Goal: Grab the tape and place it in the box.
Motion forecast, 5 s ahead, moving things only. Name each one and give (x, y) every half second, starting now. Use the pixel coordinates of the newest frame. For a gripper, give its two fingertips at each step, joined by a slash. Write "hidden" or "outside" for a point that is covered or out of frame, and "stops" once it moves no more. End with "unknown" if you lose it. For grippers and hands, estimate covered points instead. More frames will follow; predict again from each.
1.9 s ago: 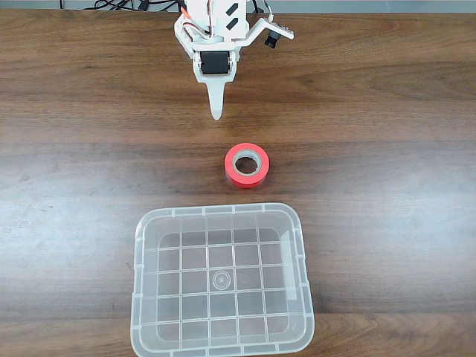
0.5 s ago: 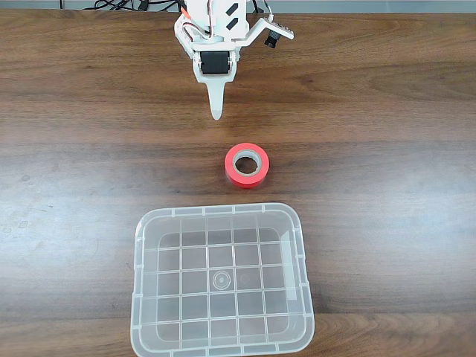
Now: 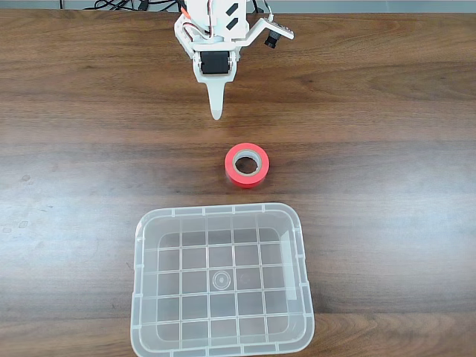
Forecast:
red tape roll: (247, 165) (247, 165) (247, 165) (247, 165) (247, 165) (247, 165) (245, 164) (237, 157) (234, 154) (224, 173) (218, 217)
gripper: (217, 121)/(217, 121) (217, 115)/(217, 115) (216, 90)/(216, 90) (235, 120)/(235, 120) (240, 142)/(240, 142) (233, 144)/(238, 155) (231, 147)/(237, 159) (231, 149)/(232, 152) (231, 136)/(233, 139) (222, 117)/(224, 120) (215, 217)/(216, 221)

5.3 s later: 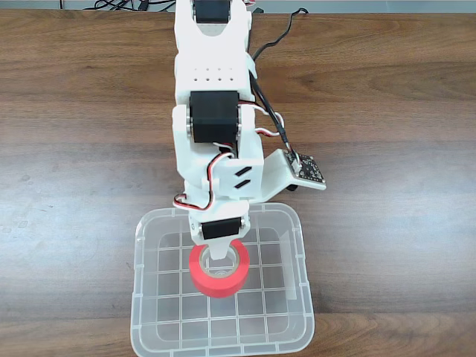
red tape roll: (219, 266) (219, 280) (219, 290) (219, 287) stops
gripper: (216, 248)/(217, 253) (216, 251)/(218, 260) (206, 253)/(209, 271) (215, 196)/(215, 196) (215, 118)/(215, 118) (221, 112)/(221, 112) (220, 122)/(220, 122) (215, 127)/(215, 127) stops

